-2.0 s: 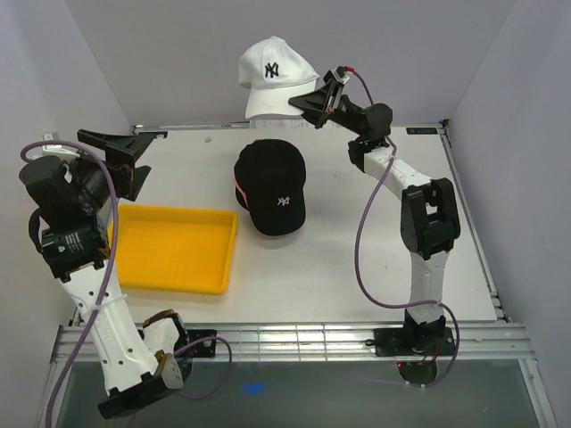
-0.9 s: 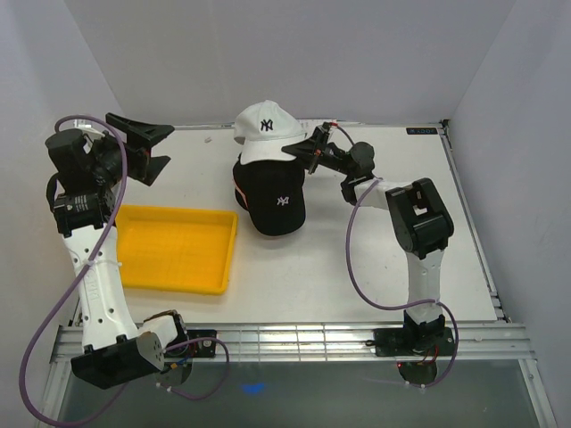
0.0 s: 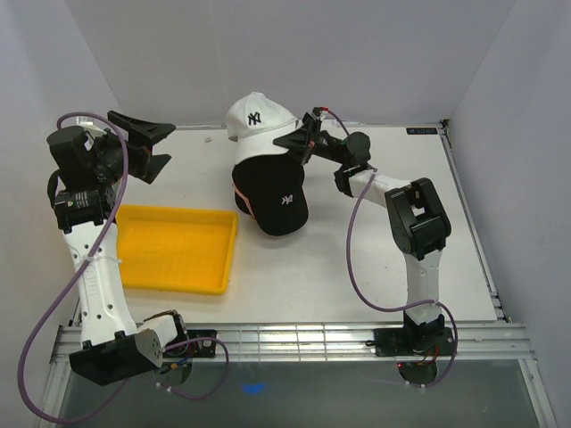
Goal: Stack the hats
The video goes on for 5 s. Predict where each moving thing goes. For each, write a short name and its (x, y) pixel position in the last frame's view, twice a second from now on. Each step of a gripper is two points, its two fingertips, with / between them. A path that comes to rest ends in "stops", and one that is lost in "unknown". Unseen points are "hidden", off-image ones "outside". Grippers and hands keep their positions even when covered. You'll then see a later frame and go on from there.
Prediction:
white baseball cap: (260, 128) (260, 129) (263, 135) (266, 142) (269, 150) (272, 157) (275, 160) (274, 160) (275, 163) (275, 166) (273, 168)
robot's left gripper: (169, 154)/(173, 126) (170, 153)/(173, 125) (170, 153)/(174, 125) (171, 153)/(175, 126) (172, 153)/(176, 126) (173, 154)/(177, 127) (197, 164)/(206, 140) (211, 143)/(230, 127) (230, 143)/(252, 135) (236, 150)/(256, 144) (236, 153)/(253, 147)
robot's right gripper: (273, 142)/(273, 142) (273, 144)/(273, 144) (277, 151)/(277, 151) (277, 151)/(277, 151) (284, 176)/(284, 176) (286, 181)/(285, 183) (292, 185)/(291, 188) (295, 188)/(294, 192) (296, 194)/(296, 199) (300, 193)/(302, 204) (306, 192)/(310, 208)

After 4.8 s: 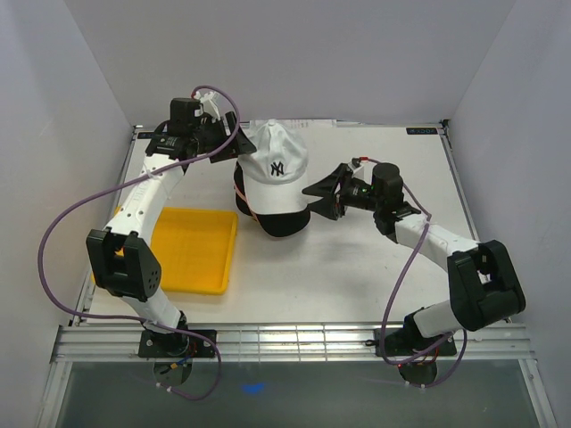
white baseball cap: (274, 167) (273, 170) (273, 170) (272, 169) (271, 168) (267, 164) (260, 159) (259, 151) (266, 147) (274, 165) (277, 176)
robot's left gripper: (237, 154)/(255, 149) (235, 152)/(252, 147) (233, 154)/(250, 150) (231, 156)/(249, 152) (229, 157)/(247, 154) (222, 148)/(244, 144) (208, 122)/(234, 118) (208, 125)/(234, 122) (209, 132)/(236, 128) (209, 133)/(236, 130) (210, 138)/(236, 134)
robot's right gripper: (303, 191)/(306, 205) (293, 205)/(298, 223) (276, 207)/(280, 226) (275, 197)/(275, 212) (278, 198)/(277, 201) (279, 190)/(279, 192) (275, 180)/(275, 181) (278, 170)/(277, 171) (289, 167)/(289, 168) (296, 190)/(296, 190) (303, 200)/(303, 201)

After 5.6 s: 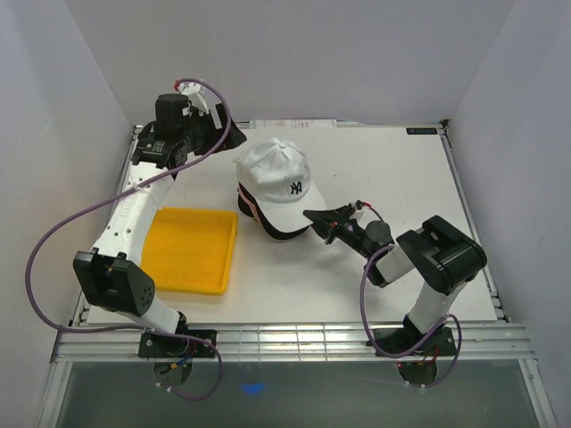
robot's left gripper: (222, 143)/(245, 138) (230, 154)/(251, 148) (237, 156)/(251, 152) (239, 156)/(251, 153) (241, 156)/(252, 152) (240, 156)/(251, 153) (240, 157)/(251, 153) (238, 158)/(248, 154) (234, 159)/(248, 154) (224, 153)/(246, 144) (214, 142)/(237, 131)
robot's right gripper: (303, 213)/(303, 214) (302, 220)/(302, 221) (300, 224)/(300, 225) (299, 226)/(298, 227) (299, 224)/(299, 227) (301, 223)/(301, 227) (301, 224)/(301, 227) (304, 242)/(305, 248) (308, 244)/(310, 251) (313, 234)/(316, 242) (345, 213)/(352, 219)

